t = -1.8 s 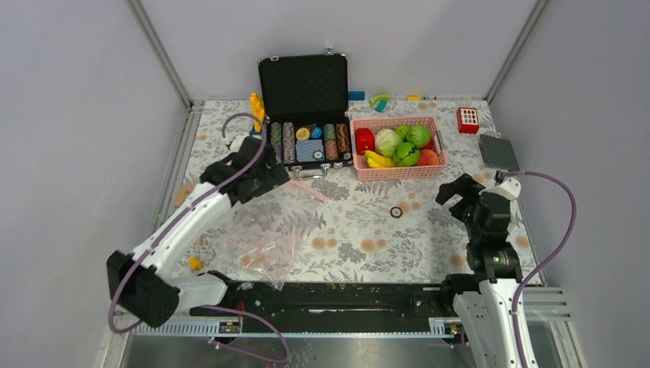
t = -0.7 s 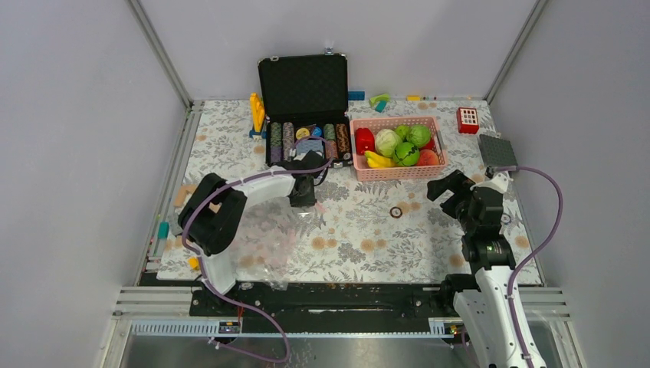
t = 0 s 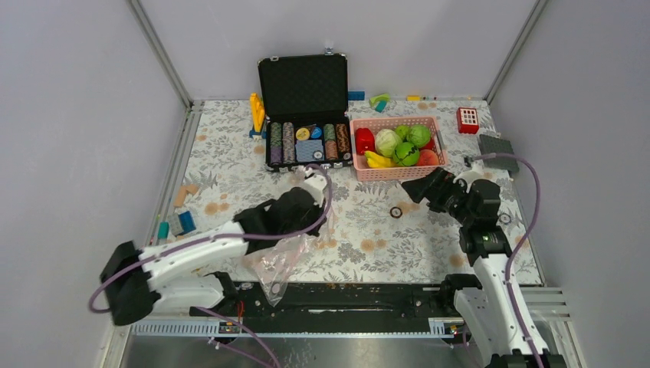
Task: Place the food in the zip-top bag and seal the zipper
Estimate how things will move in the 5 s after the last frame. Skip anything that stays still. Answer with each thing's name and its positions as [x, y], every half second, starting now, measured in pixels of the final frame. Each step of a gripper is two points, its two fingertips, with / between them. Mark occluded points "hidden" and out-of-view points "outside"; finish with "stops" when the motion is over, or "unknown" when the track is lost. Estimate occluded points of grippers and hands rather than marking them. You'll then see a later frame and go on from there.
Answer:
clear zip-top bag: [284, 239] [291, 238] [291, 238] [292, 239] [295, 239] [306, 227] [307, 222] [307, 222] [307, 221] [308, 220] [309, 213]
robot's left gripper: [325, 218]/[325, 218] [331, 230]/[331, 231] [332, 230]/[333, 230] [333, 232]/[334, 232] [334, 234]/[334, 234] [319, 217]/[338, 239] [317, 175]/[349, 184] [312, 188]/[345, 193] [314, 187]/[346, 193] [318, 183]/[349, 189] [331, 189]/[336, 190]
robot's right gripper: [402, 183]/[420, 190] [354, 212]/[370, 208] [341, 227]/[363, 220] [338, 216]/[361, 213] [334, 214]/[349, 213] [340, 203]/[340, 203] [342, 198]/[342, 198] [341, 197]/[341, 197] [343, 196]/[343, 196] [345, 200]/[345, 200] [351, 192]/[351, 192]

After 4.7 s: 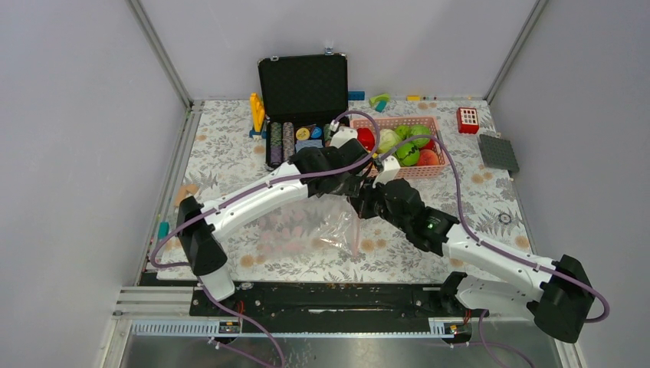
clear zip-top bag: [309, 218] [309, 210] [308, 205] [312, 196] [302, 191] [298, 191] stops
dark-striped green melon: [406, 153] [406, 153] [406, 153] [406, 153] [406, 153] [406, 153] [406, 153] [405, 153] [405, 153] [401, 145] [394, 141]
robot's left gripper: [324, 183]/[349, 187] [320, 192]/[321, 192] [310, 193]/[311, 193] [304, 198]/[306, 199] [294, 188]/[295, 188] [284, 189]/[284, 189] [288, 184]/[288, 184] [290, 184]/[291, 184] [291, 185]/[292, 185] [292, 184]/[293, 184] [302, 181]/[302, 181]
robot's right gripper: [348, 197]/[348, 197] [357, 187]/[357, 187] [362, 180]/[362, 180] [375, 170]/[375, 170] [356, 186]/[363, 183] [359, 173]/[384, 166] [391, 148]/[419, 155] [393, 148]/[420, 156] [397, 152]/[416, 159] [396, 141]/[418, 148] [382, 138]/[403, 140]

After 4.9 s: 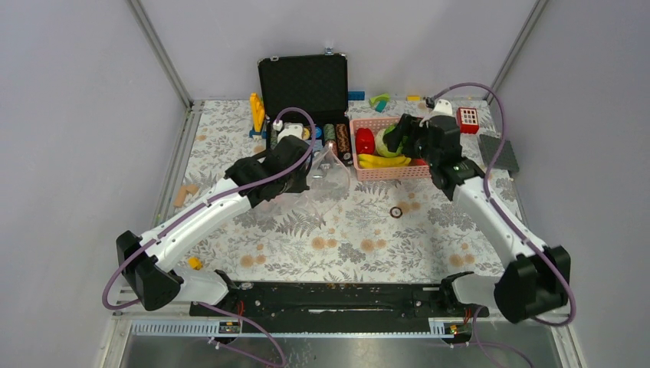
dark-striped green melon: [398, 138] [369, 159] [339, 180] [294, 189] [278, 190] stops
ridged green fruit: hidden hidden [403, 133] [403, 133] [403, 133] [403, 133] [404, 133] [407, 134] [403, 137] [370, 155] [335, 173]
round green apple: hidden hidden [413, 141] [413, 141] [413, 141] [413, 141] [413, 142] [414, 141] [415, 140] hidden [402, 134]
robot's right gripper: [386, 136]/[408, 140] [339, 176]/[354, 165] [325, 191]/[344, 182] [324, 181]/[348, 170] [393, 129]/[421, 136] [406, 129]/[432, 139] [402, 136]/[425, 146] [405, 137]/[425, 146] [400, 129]/[420, 137] [352, 162]/[365, 155] [320, 175]/[335, 166]

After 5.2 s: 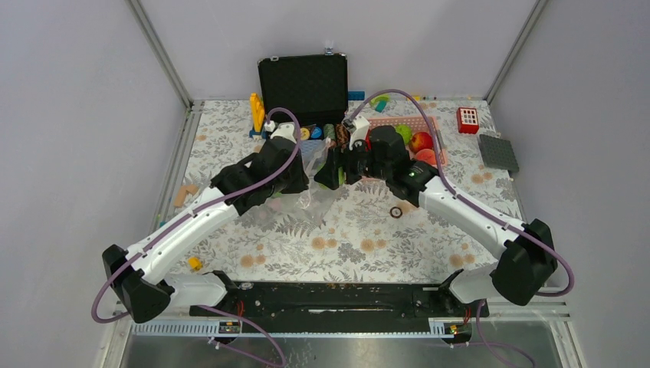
dark-striped green melon: [272, 190] [269, 203] stops
ridged green fruit: [329, 175] [283, 204] [274, 209] [271, 209] [271, 209] [271, 209] [271, 209] [272, 209] stops
pale green cabbage: hidden hidden hidden [389, 143] [389, 143] [391, 143] [394, 142] [367, 153] [339, 164] [324, 174] [322, 186]
robot's right gripper: [315, 177]/[334, 167] [316, 176]/[338, 165] [361, 141]/[389, 135] [371, 142]/[392, 124] [377, 142]/[394, 123] [376, 148]/[392, 132] [383, 140]/[395, 131] [377, 125]/[392, 118] [342, 149]/[348, 140] [319, 166]/[327, 159] [310, 181]/[330, 171]

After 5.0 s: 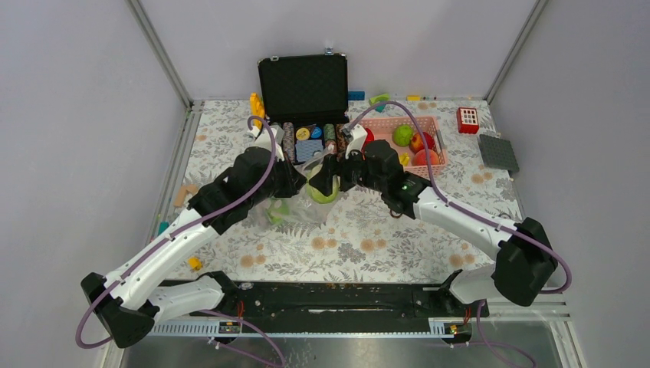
pale green cabbage: [322, 186] [305, 197] [290, 206] stops
red bell pepper: [365, 140] [365, 140] [365, 140] [365, 140] [365, 140] [365, 140] [365, 140] [365, 142] [350, 148] [329, 167] [324, 191]
robot's right gripper: [310, 181]/[330, 170] [312, 181]/[334, 169] [339, 166]/[364, 159] [367, 136]/[391, 146] [361, 126]/[382, 139] [358, 133]/[377, 148] [358, 134]/[373, 148] [364, 135]/[378, 149] [372, 122]/[387, 133] [327, 176]/[339, 168] [323, 195]/[338, 189]

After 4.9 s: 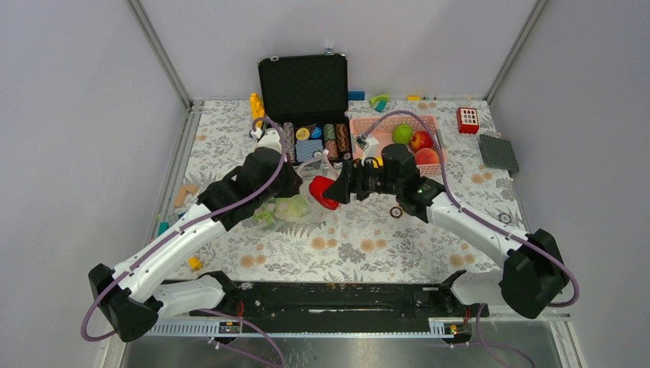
red bell pepper: [324, 192] [328, 180] [311, 207] stops
round green apple: [403, 134] [403, 134] [403, 134] [403, 134] [402, 134] [401, 135] [399, 136] [395, 137] [372, 143] [348, 151] [333, 188]
robot's right gripper: [324, 194]/[338, 188] [323, 181]/[343, 178] [318, 185]/[340, 180] [339, 164]/[364, 161] [382, 123]/[409, 126] [385, 122]/[411, 125] [386, 136]/[411, 140] [392, 140]/[406, 143] [390, 140]/[405, 143] [344, 161]/[354, 158] [319, 195]/[330, 188]

